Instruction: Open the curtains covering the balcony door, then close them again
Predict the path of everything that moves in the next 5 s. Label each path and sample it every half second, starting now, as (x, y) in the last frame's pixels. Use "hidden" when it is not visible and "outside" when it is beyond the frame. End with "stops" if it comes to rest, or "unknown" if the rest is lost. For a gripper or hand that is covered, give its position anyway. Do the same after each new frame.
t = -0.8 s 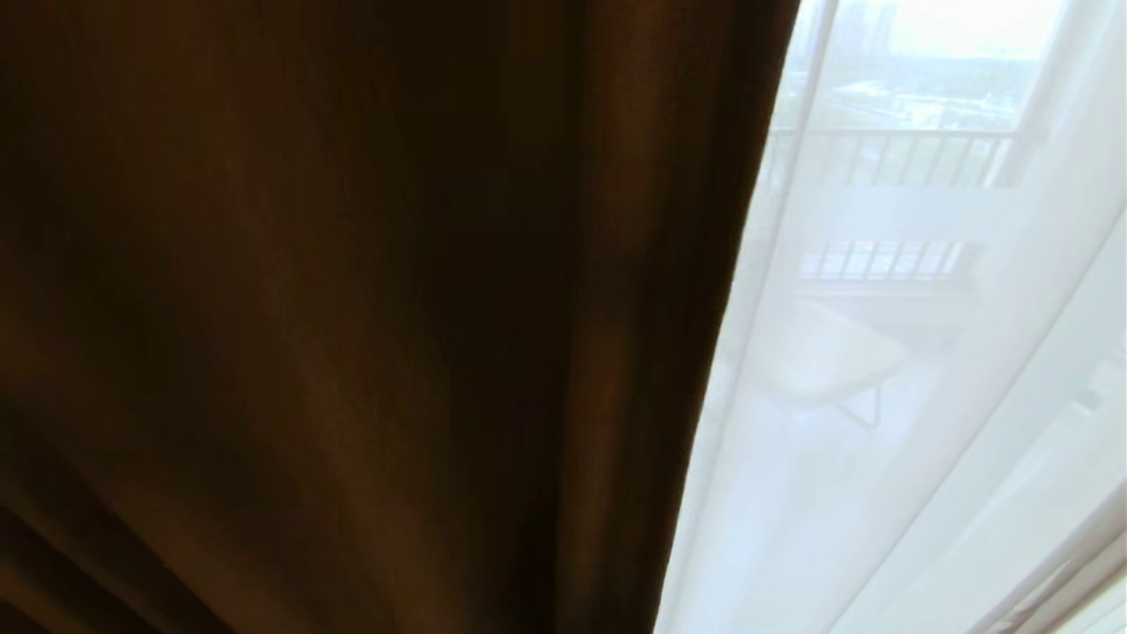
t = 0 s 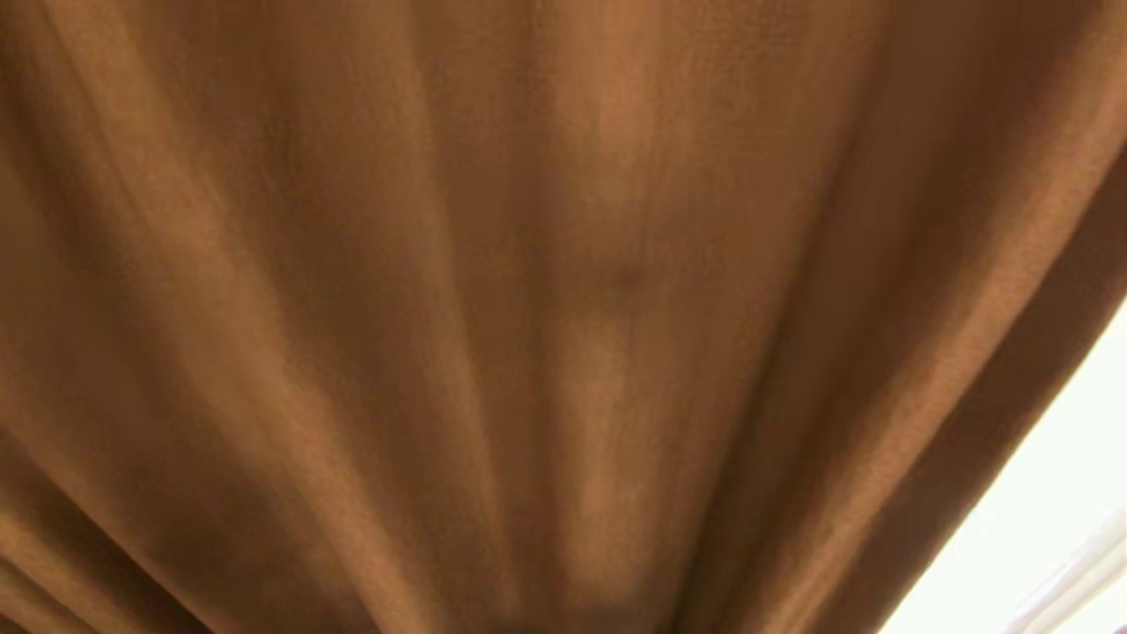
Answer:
left grey curtain panel: (532, 306) (562, 317) (563, 317) (563, 317) (563, 317) (563, 317) (563, 317) (559, 315) (538, 307) (479, 301) (413, 303)
right grey curtain panel: hidden hidden hidden hidden hidden hidden hidden (1097, 604) (1053, 544) (1001, 424) (958, 356)

